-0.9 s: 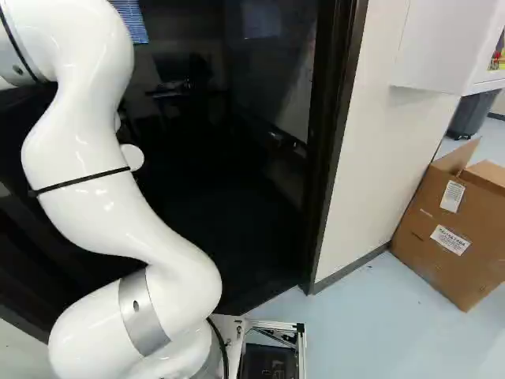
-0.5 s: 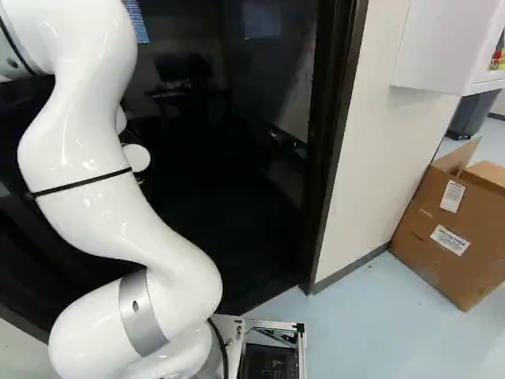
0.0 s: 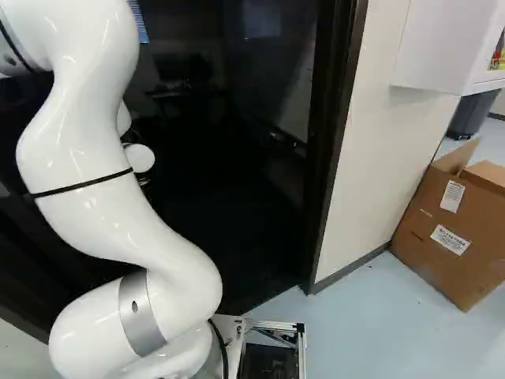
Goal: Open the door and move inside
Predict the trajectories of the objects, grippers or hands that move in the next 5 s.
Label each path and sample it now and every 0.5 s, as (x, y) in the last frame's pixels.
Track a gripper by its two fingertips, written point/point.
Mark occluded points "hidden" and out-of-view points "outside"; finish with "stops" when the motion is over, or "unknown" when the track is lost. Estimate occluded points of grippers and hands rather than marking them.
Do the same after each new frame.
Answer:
black robot gripper: (133, 126)/(170, 126) (145, 127)/(182, 127) (163, 140)/(201, 140) (181, 153)/(220, 153) (198, 165)/(238, 166) (207, 173)/(248, 173) stops

